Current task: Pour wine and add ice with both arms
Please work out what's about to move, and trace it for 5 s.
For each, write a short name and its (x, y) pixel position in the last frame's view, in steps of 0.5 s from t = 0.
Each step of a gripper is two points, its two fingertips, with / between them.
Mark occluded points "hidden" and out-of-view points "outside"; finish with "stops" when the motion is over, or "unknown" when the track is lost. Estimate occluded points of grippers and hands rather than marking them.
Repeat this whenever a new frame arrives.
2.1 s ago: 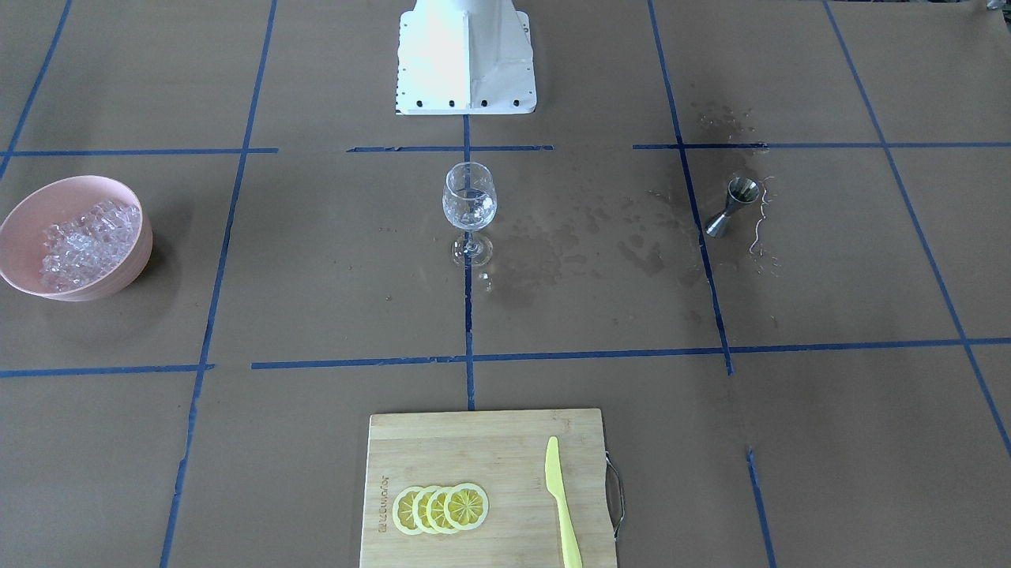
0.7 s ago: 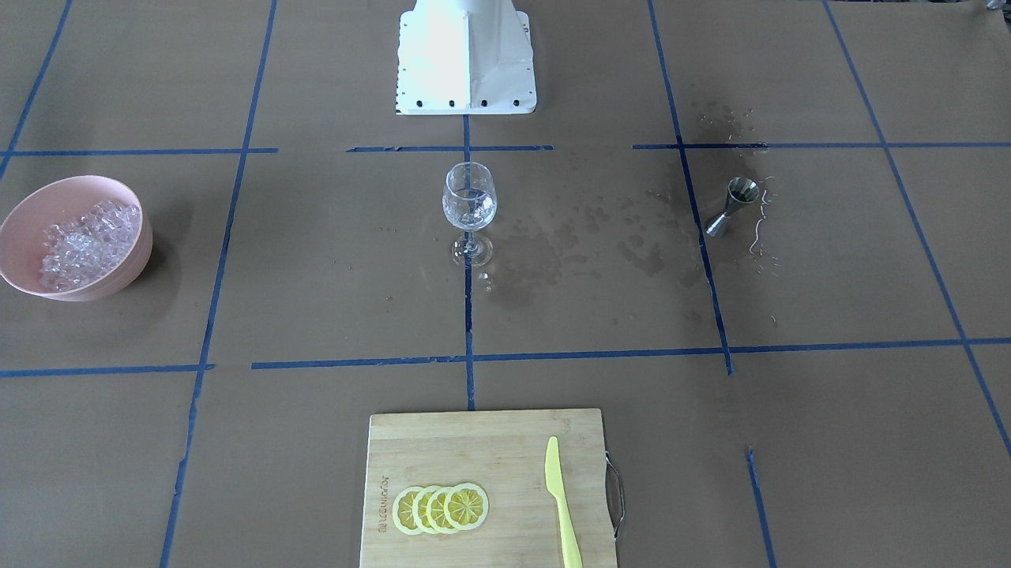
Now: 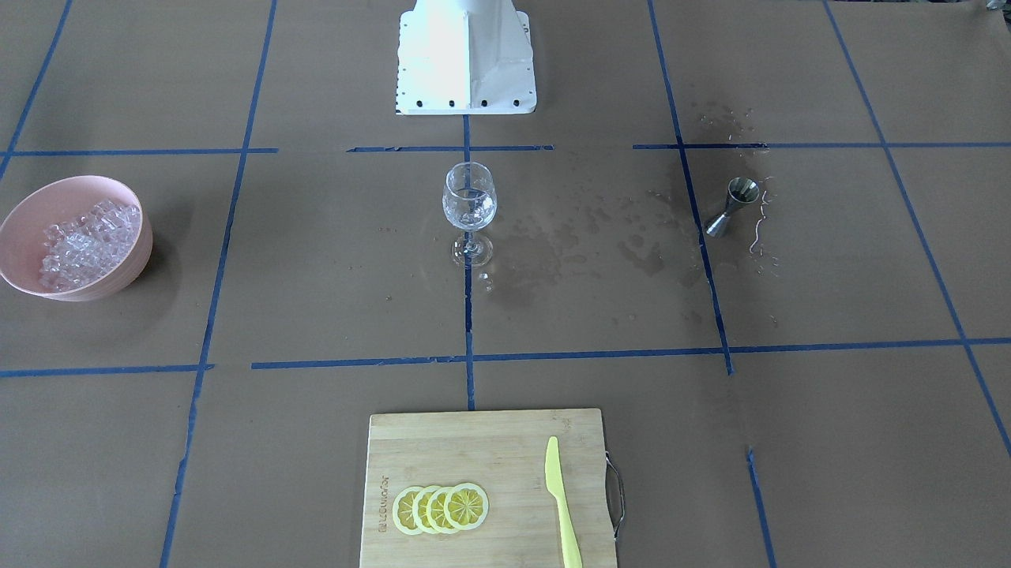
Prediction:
robot's left gripper: outside (986, 225)/(914, 196) (857, 235)/(794, 213) (788, 216)/(730, 203) (775, 208)/(720, 201) (769, 209)/(716, 204) (761, 212)/(712, 207) (748, 217)/(711, 213) stops

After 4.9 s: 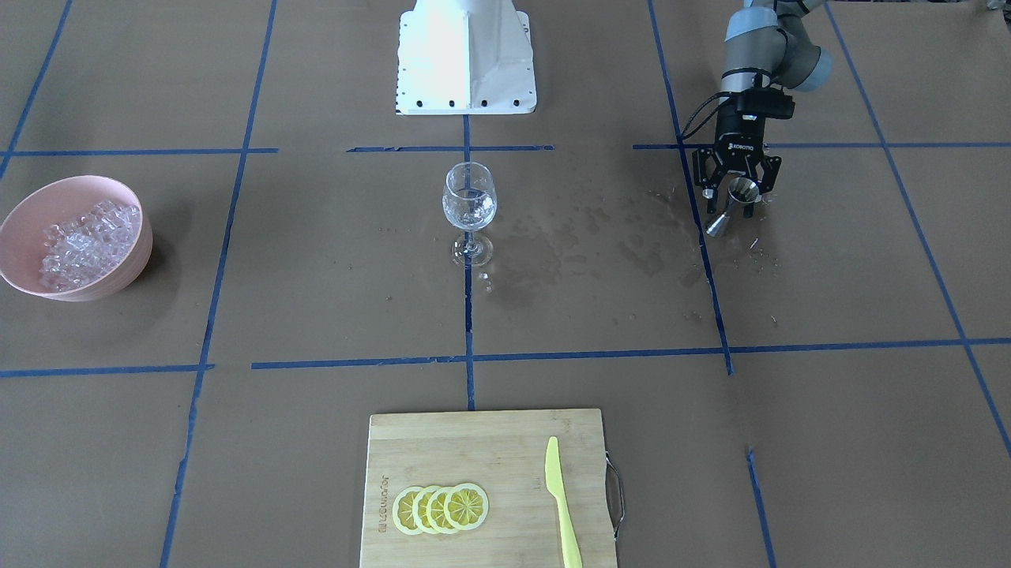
steel jigger: (731, 205) (733, 205) (735, 205) (698, 180) (661, 154) (623, 134) (583, 141) (543, 148) (515, 153) stops
robot's left gripper: (746, 217)/(713, 214) (738, 219)/(720, 217) (735, 217)/(723, 216) (735, 206)/(723, 203) (701, 171)/(688, 167) (616, 154)/(605, 147) (557, 164)/(548, 156) (528, 169)/(519, 161) stops

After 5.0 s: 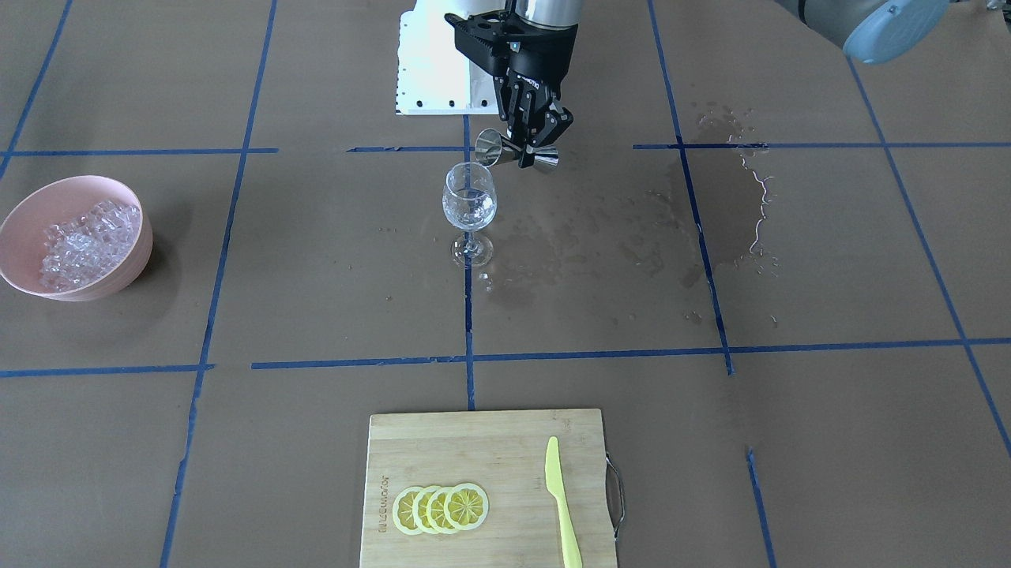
steel jigger: (515, 151) (516, 149) (516, 146) (513, 144) (511, 143) (512, 141) (514, 139) (515, 138) (521, 133) (532, 125) (560, 129)
robot's left gripper: (526, 169)/(517, 162) (528, 164)/(519, 157) (526, 164)/(518, 157) (520, 162)/(512, 156) (524, 155)/(516, 148) (522, 156)/(515, 150) (527, 148)/(519, 143) (528, 150)/(520, 145) (529, 152)/(522, 146) (530, 134)/(521, 129) (577, 151)/(566, 146)

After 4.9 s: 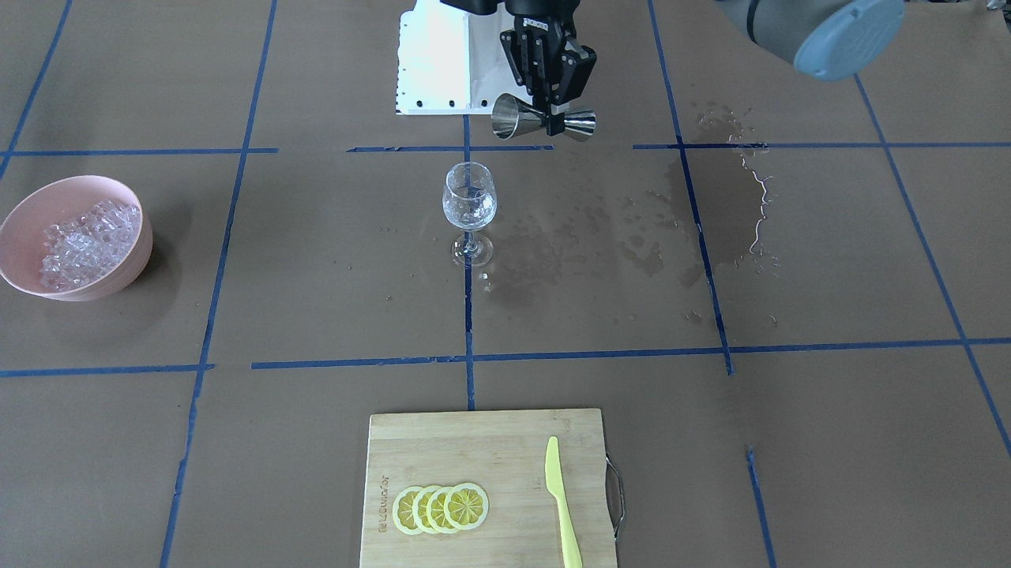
steel jigger: (540, 120) (610, 151) (684, 181) (743, 206) (793, 229) (771, 223) (750, 217) (731, 211) stops
robot's left gripper: (557, 138)/(547, 133) (623, 181)/(611, 175) (689, 202)/(676, 196) (766, 239)/(751, 234) (793, 247)/(778, 243) (757, 234)/(744, 231) (737, 228)/(725, 225) (730, 225)/(718, 222) (728, 224)/(717, 221) (737, 225)/(711, 218) (760, 219)/(708, 206)

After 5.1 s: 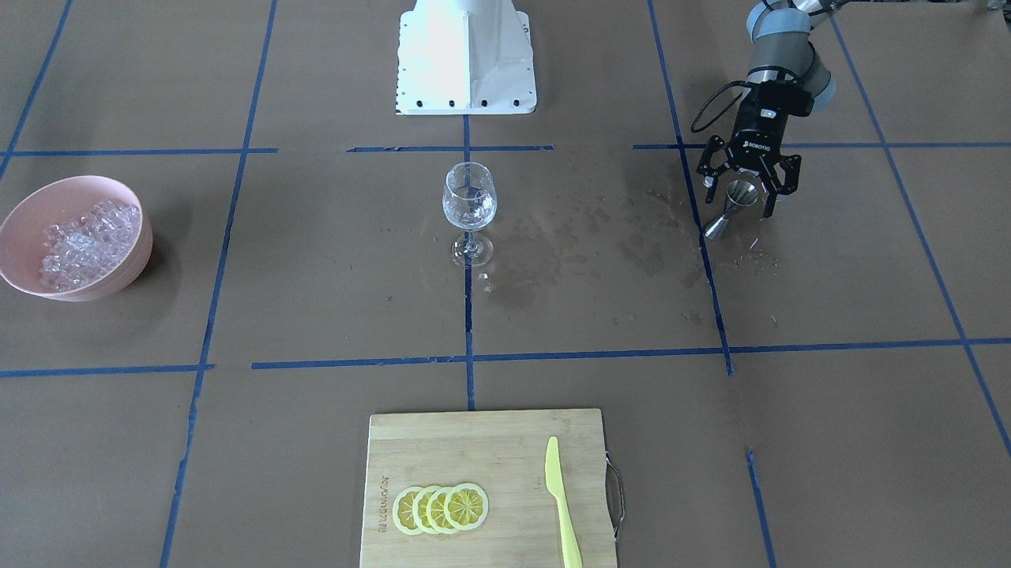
robot's left gripper: (764, 216)/(711, 204) (772, 206)/(716, 193) (782, 191)/(722, 176) (835, 214)/(765, 203) (942, 268)/(857, 258) outside/(979, 300) outside outside outside stops

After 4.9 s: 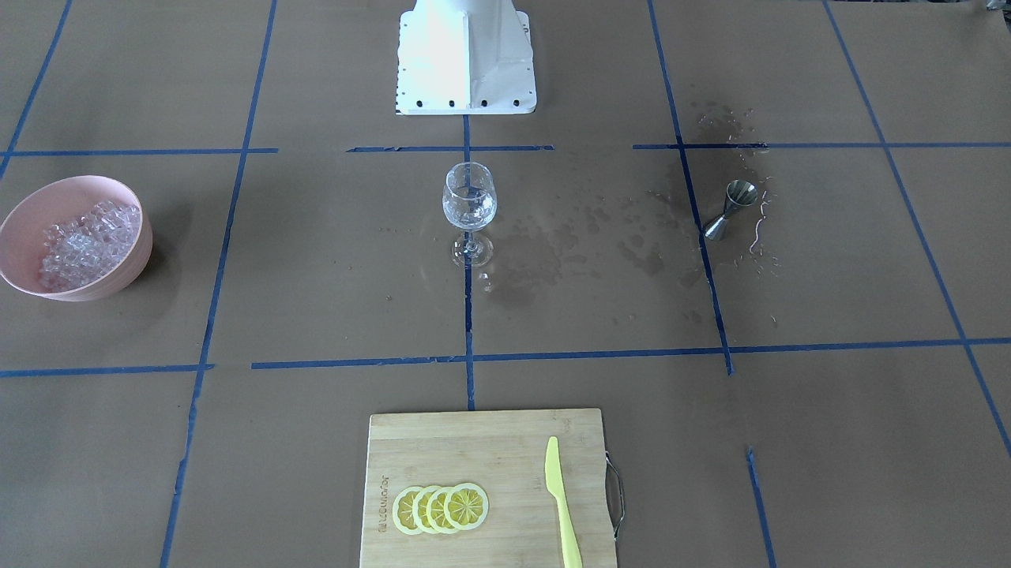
clear ice cube: (81, 240) (81, 240) (81, 240) (81, 240) (81, 240) (81, 240) (119, 232) (164, 224) (271, 201) (389, 176) (447, 168)
robot's right gripper: outside (45, 226)/outside (81, 236)/(47, 238) (98, 241)/(66, 242) (95, 244)/(65, 244) (91, 243)/(75, 244) (110, 229)/(92, 232) (169, 225)/(151, 229) (296, 196)/(277, 198) (399, 171)/(381, 173) (464, 173)/(446, 174)

